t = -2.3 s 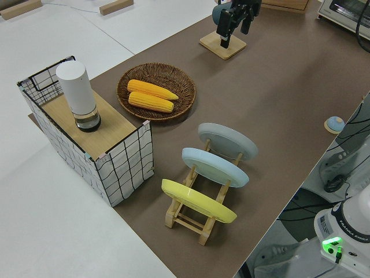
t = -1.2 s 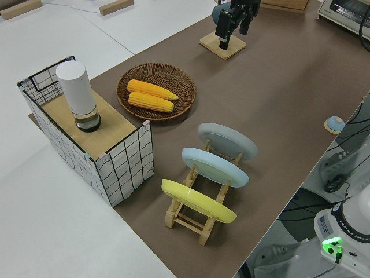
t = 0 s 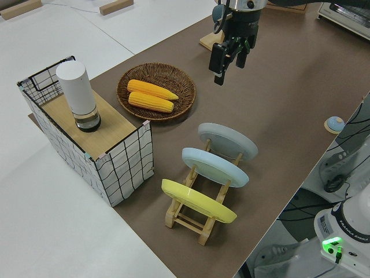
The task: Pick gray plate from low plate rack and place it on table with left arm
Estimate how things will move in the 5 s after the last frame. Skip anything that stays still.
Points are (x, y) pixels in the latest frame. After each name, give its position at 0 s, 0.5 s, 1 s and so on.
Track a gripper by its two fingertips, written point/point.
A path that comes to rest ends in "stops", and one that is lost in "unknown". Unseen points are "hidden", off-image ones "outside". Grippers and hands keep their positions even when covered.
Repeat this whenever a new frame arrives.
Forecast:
gray plate: (228, 144) (228, 144) (228, 144) (228, 144) (228, 143) (229, 142) (229, 140) (232, 134) (239, 117) (250, 98) (267, 77)
black robot gripper: (219, 84)/(240, 67) (218, 100)/(239, 83) (218, 116)/(237, 98) (217, 131)/(236, 113) (216, 142)/(233, 126) (221, 140)/(228, 131) (223, 138)/(227, 133) (226, 131)/(230, 126) (234, 113)/(238, 108) (246, 94)/(249, 89) (262, 74)/(266, 70)

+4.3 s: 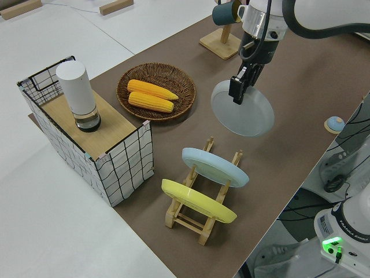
gray plate: (242, 108) (259, 87) (276, 66) (280, 66) (282, 70) hidden hidden hidden hidden (262, 121) (262, 121)
black robot gripper: (238, 103)/(242, 98) (255, 84)/(258, 79) (271, 64)/(275, 59) (272, 69)/(275, 64) (270, 78)/(272, 73) (258, 108)/(259, 102) (254, 117)/(255, 112) (252, 120)/(254, 114) (244, 120)/(253, 110) (237, 118)/(253, 104) (239, 92)/(257, 77)

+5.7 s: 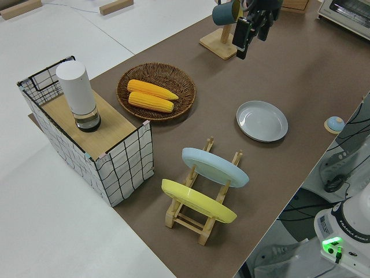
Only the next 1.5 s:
black robot gripper: (241, 58)/(262, 40) (244, 54)/(265, 37) (246, 49)/(268, 33) (248, 46)/(271, 31)

